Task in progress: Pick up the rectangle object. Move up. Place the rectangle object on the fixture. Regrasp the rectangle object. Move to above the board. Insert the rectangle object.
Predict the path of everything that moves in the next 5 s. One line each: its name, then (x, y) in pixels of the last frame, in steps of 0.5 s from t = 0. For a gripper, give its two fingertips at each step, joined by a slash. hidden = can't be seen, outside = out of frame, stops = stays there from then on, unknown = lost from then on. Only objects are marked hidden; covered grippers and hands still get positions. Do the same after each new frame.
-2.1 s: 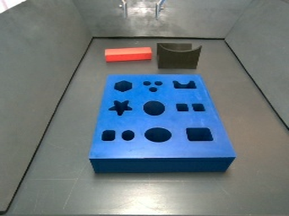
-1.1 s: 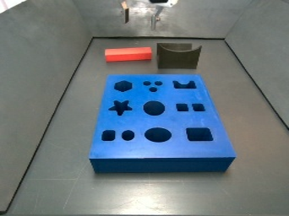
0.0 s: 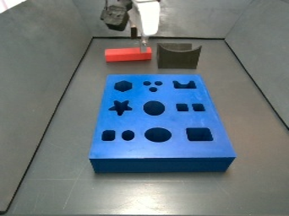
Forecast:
red rectangular block: (128, 54) (128, 54) (128, 54) (128, 54) (128, 55) (127, 55) (126, 53) (127, 44) (127, 34) (127, 23) (126, 9)
gripper: (145, 51)/(135, 40) (143, 57)/(137, 45) (145, 59)/(140, 48) (147, 63)/(143, 51) (146, 59)/(144, 54) (145, 59)/(143, 54) (145, 58)/(143, 53) (146, 47)/(144, 42) (147, 38)/(144, 34) (147, 26)/(145, 23) (147, 12)/(145, 9)

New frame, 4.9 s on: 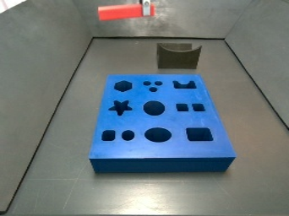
red rectangular block: (126, 12) (125, 3) (127, 11) (131, 15) (141, 11) (153, 3) (160, 0) (166, 1) (171, 1) (175, 1) (178, 1)
gripper: (147, 16)/(145, 13) (148, 4)/(144, 2) (153, 13)/(145, 10) (155, 14)/(143, 12) (159, 11)/(144, 11) (163, 4)/(149, 5) (167, 2)/(153, 2) (173, 2)/(159, 2) (178, 2)/(164, 2) (181, 2)/(168, 2) (183, 6)/(170, 5)

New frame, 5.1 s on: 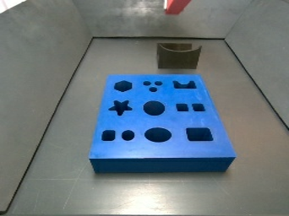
red rectangular block: (179, 1) (179, 18) (179, 35) (179, 44) stops
gripper: (182, 11)/(169, 11) (179, 32)/(167, 31) (180, 48)/(168, 48) (189, 51)/(164, 51) (192, 36)/(166, 36) (198, 18)/(169, 18) outside outside outside outside outside

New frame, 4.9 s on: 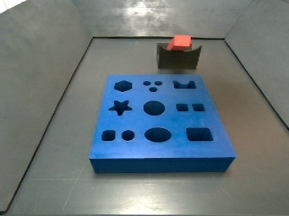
red rectangular block: (178, 46) (178, 46) (178, 46) (178, 46) (178, 46) (177, 45) (178, 18) (176, 3) (170, 0) (155, 1) (138, 1)
gripper: outside outside (204, 6)/(171, 4) (199, 29)/(169, 29) (196, 47)/(168, 49) (189, 46)/(176, 46) (189, 22)/(175, 22) outside outside outside outside

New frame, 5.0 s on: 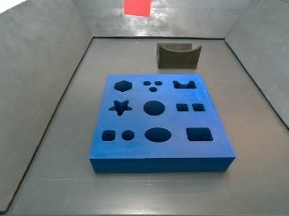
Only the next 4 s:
red rectangular block: (138, 1) (153, 3) (176, 12) (200, 33) (211, 52) (223, 68) (226, 79) (210, 92) (215, 95)
gripper: outside outside outside (229, 4)/(192, 7) (228, 28)/(194, 31) (243, 61)/(211, 65) (245, 74)/(215, 77) (223, 91)/(195, 94) (234, 91)/(206, 94)

